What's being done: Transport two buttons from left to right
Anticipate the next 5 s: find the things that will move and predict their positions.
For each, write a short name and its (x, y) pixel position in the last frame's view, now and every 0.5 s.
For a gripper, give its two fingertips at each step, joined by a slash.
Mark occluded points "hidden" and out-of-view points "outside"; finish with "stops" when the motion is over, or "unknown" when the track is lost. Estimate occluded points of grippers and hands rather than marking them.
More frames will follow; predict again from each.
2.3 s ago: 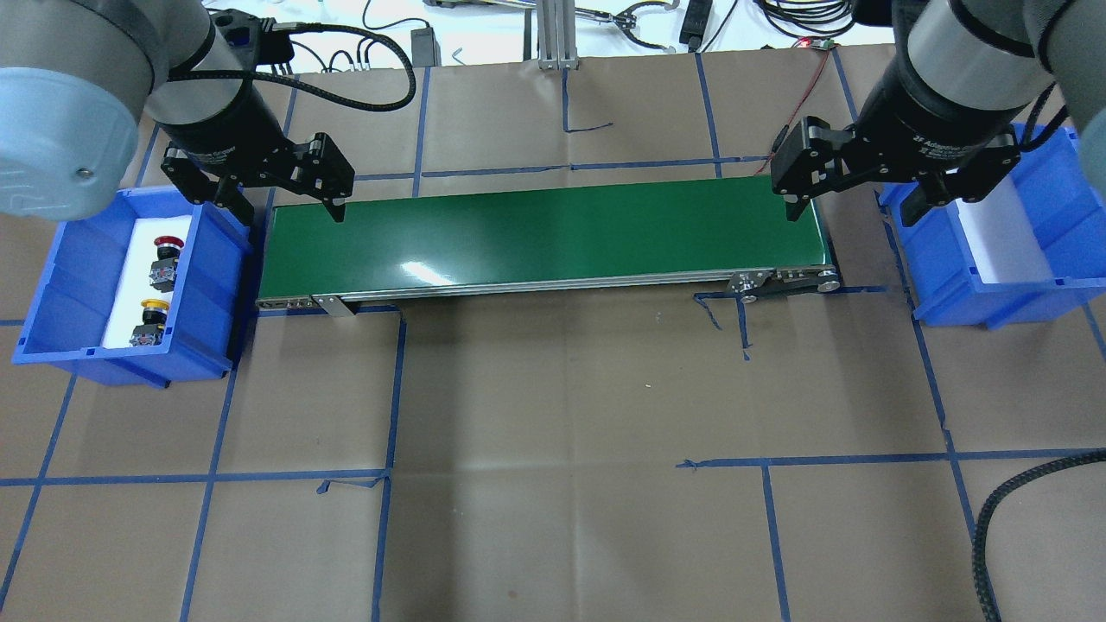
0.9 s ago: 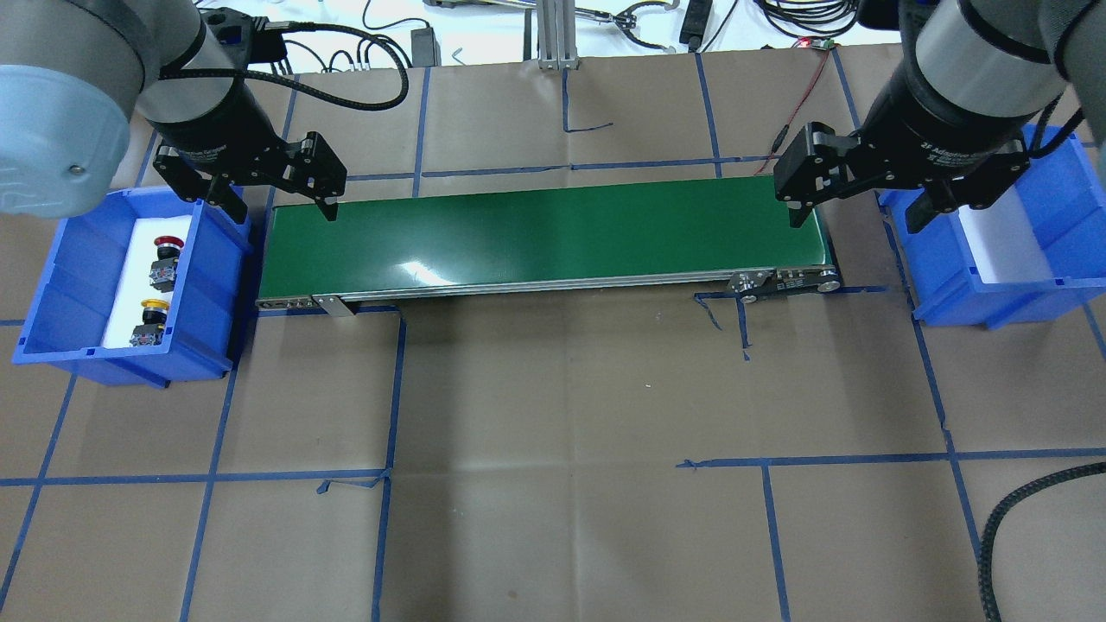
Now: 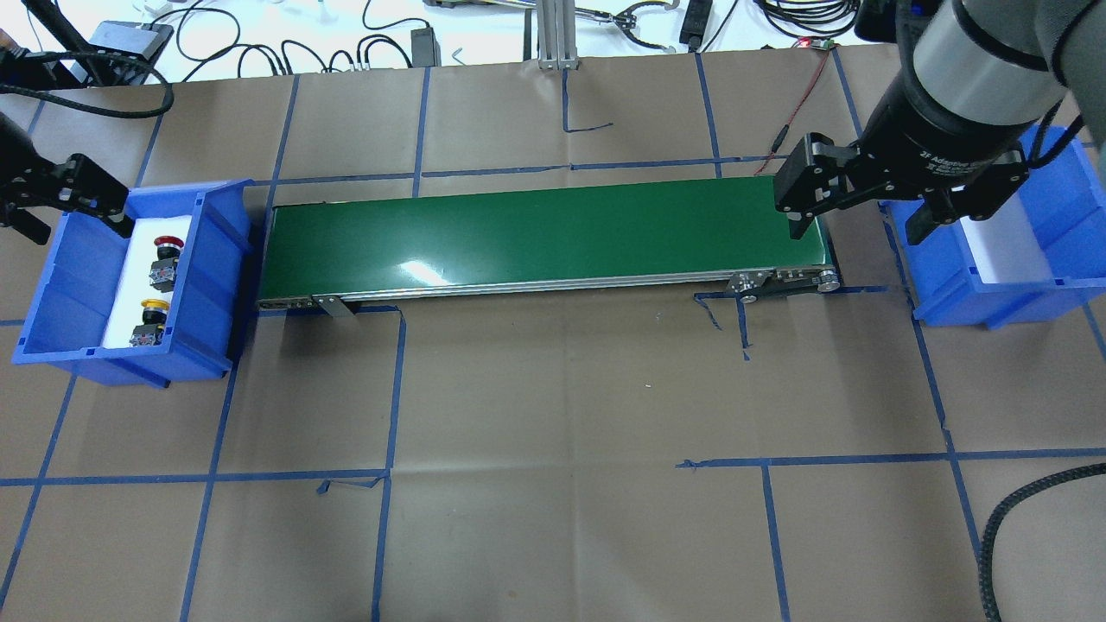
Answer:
yellow-capped push button: (150, 321) (150, 321) (150, 321) (150, 321) (150, 321) (150, 321) (150, 321) (142, 316) (119, 302) (96, 289) (140, 253)
robot's left gripper: (56, 236)/(133, 229) outside/(65, 271) (18, 293)/(88, 288) (62, 307)/(127, 302) (95, 322)/(156, 317) (119, 331)/(176, 327) (133, 339)/(188, 335) (145, 338)/(178, 335) (137, 327)/(164, 326) (104, 301)/(133, 300) (72, 229)/(102, 228)

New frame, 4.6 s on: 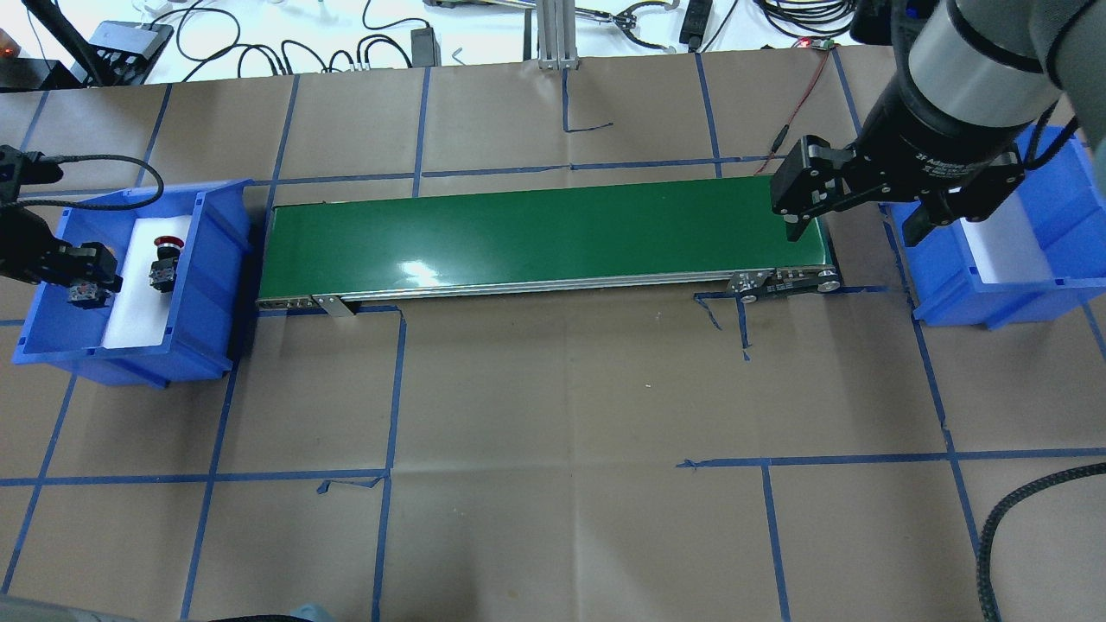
yellow-capped push button: (90, 285) (157, 242) (224, 199) (281, 185) (324, 217) (353, 238) (361, 240) (376, 238) (393, 236) (410, 234) (421, 233)
robot's left gripper: (91, 288)/(120, 287) (78, 209)/(109, 209) (187, 165)/(217, 167) (302, 197)/(331, 197) (335, 227)/(363, 228) (344, 243)/(371, 244) (325, 228)/(380, 230) (288, 187)/(353, 188) (255, 165)/(326, 166) (174, 169)/(244, 168) (79, 190)/(145, 189)

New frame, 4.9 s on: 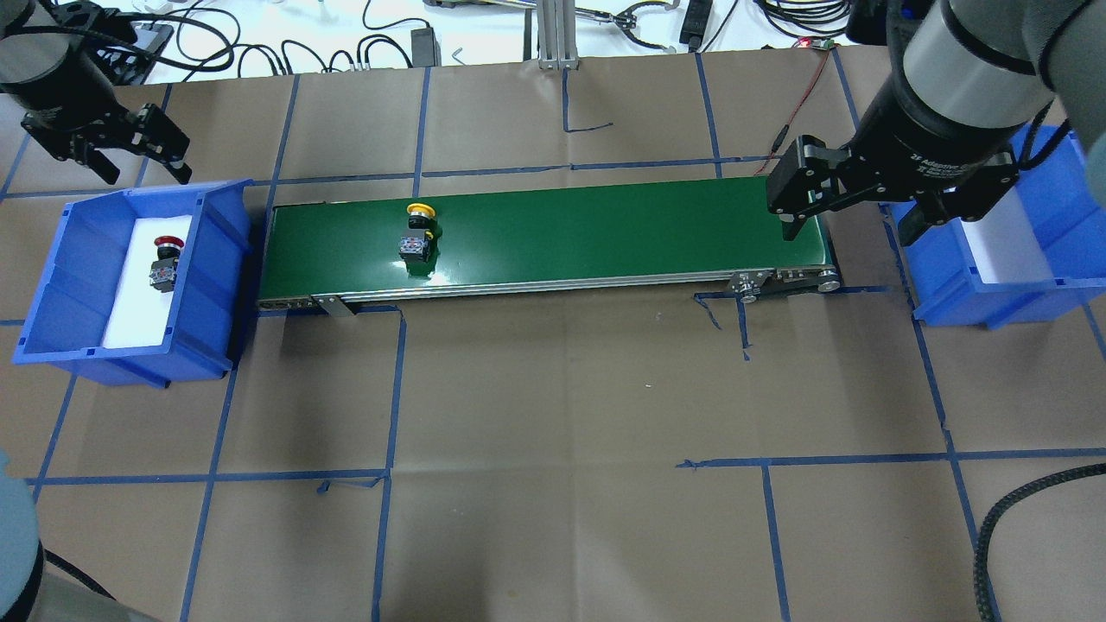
yellow-capped push button: (418, 233) (436, 232) (452, 232) (463, 230) (476, 229) (490, 228) (506, 226) (523, 226) (544, 225) (557, 223) (569, 223)
red-capped push button: (166, 263) (166, 263) (166, 263) (166, 263) (166, 263) (166, 263) (165, 263) (164, 262) (155, 253) (123, 237) (98, 209)
robot's left gripper: (93, 186)/(159, 185) (60, 203)/(125, 201) (86, 220)/(148, 220) (109, 249)/(169, 247) (127, 262)/(184, 260) (130, 262)/(187, 261) (138, 263)/(189, 262) (154, 258)/(178, 257) (148, 248)/(172, 247) (103, 224)/(130, 223) (102, 183)/(130, 181)
robot's right gripper: (792, 230)/(897, 236) (790, 230)/(895, 236) (789, 228)/(894, 234) (780, 224)/(881, 231) (760, 198)/(852, 210) (755, 191)/(845, 203) (755, 191)/(845, 203) (753, 191)/(842, 204) (753, 190)/(842, 203) (752, 193)/(841, 206) (743, 198)/(827, 210)

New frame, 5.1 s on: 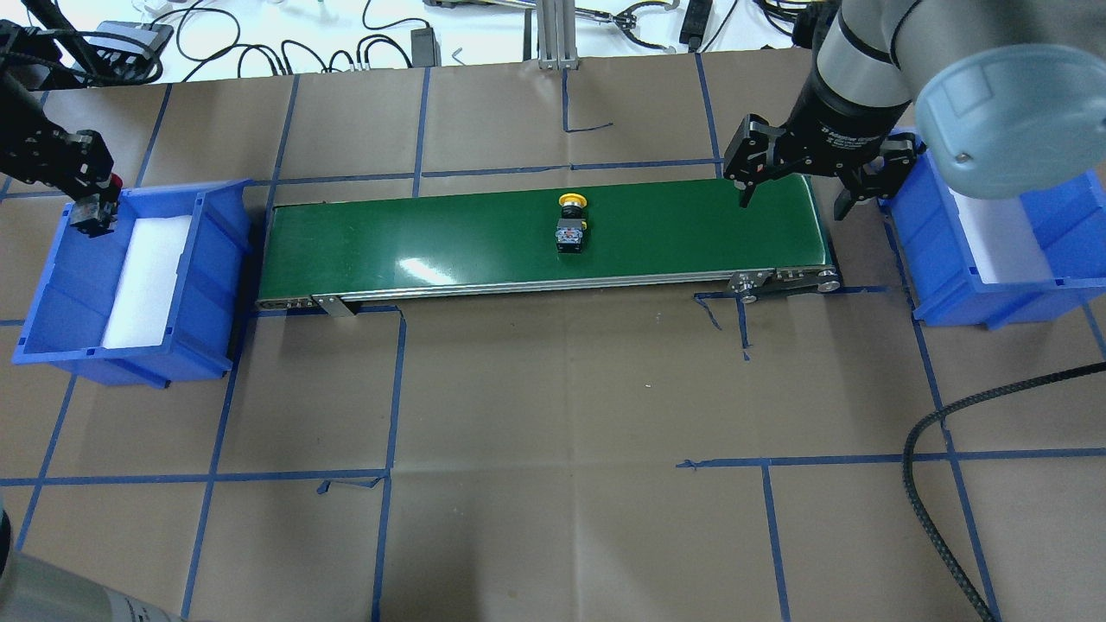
yellow-capped push button: (570, 223) (596, 221) (608, 221) (627, 219) (639, 218) (651, 218) (676, 216) (686, 214) (783, 169) (917, 166) (1051, 163)
red-capped push button: (95, 206) (252, 179) (306, 202) (337, 227) (340, 230) (358, 233) (382, 232) (397, 231) (414, 230) (428, 229) (443, 228)
robot's left gripper: (112, 178)/(140, 176) (240, 165)/(269, 166) (309, 203)/(336, 205) (330, 218)/(355, 220) (333, 220)/(360, 222) (307, 200)/(369, 204) (278, 194)/(347, 198) (271, 215)/(352, 213) (267, 241)/(351, 241) (254, 241)/(338, 240) (247, 239)/(333, 235)
robot's right gripper: (741, 196)/(825, 208) (725, 174)/(801, 186) (693, 169)/(763, 181) (680, 183)/(748, 194) (665, 190)/(729, 200) (650, 191)/(713, 199) (649, 210)/(708, 217) (673, 214)/(702, 215) (767, 155)/(798, 152) (999, 122)/(1033, 118) (1043, 166)/(1074, 163)

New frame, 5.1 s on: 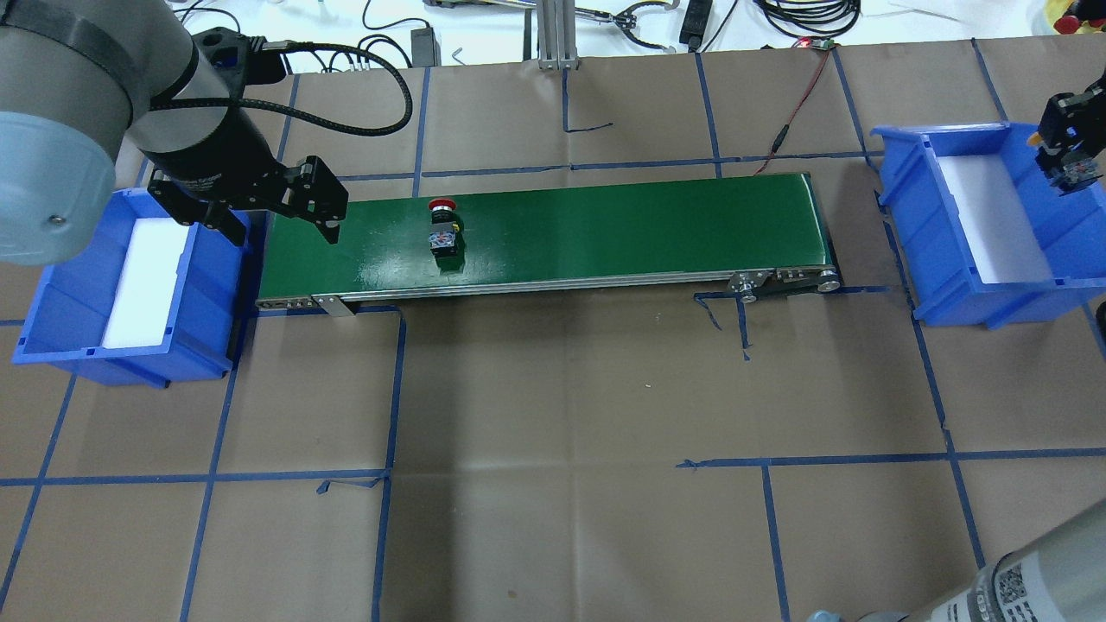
yellow-capped push button: (1066, 162) (1024, 208) (1002, 238) (998, 255) (991, 259) stops
red-capped push button: (444, 228) (460, 227) (472, 226) (488, 225) (502, 223) (518, 223) (532, 221) (547, 221) (560, 219) (575, 219) (588, 218)
robot's right gripper: (1039, 170)/(1070, 166) (996, 212)/(1025, 211) (982, 240)/(1011, 240) (979, 258)/(1007, 259) (974, 266)/(1006, 267) (972, 248)/(1037, 249) (1002, 201)/(1074, 199) (1008, 129)/(1095, 123) (889, 113)/(985, 115) (772, 135)/(865, 137) (761, 142)/(853, 144)

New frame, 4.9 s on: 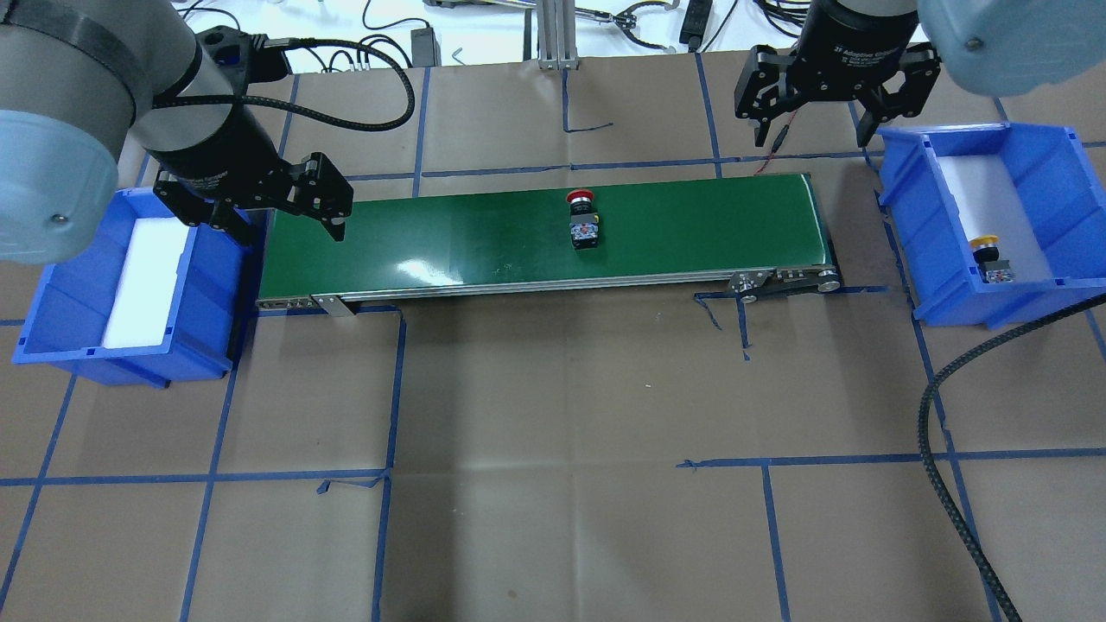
red-capped push button: (584, 218) (605, 217) (621, 216) (637, 214) (647, 214) (662, 213) (683, 214) (699, 214) (725, 199) (810, 171) (930, 137)
robot's right gripper: (761, 142)/(854, 143) (758, 147)/(850, 149) (754, 163)/(844, 165) (736, 175)/(817, 178) (693, 181)/(763, 187) (658, 189)/(723, 193) (659, 205)/(721, 207) (666, 223)/(718, 224) (699, 228)/(727, 227) (811, 165)/(843, 164) (988, 130)/(1021, 127)

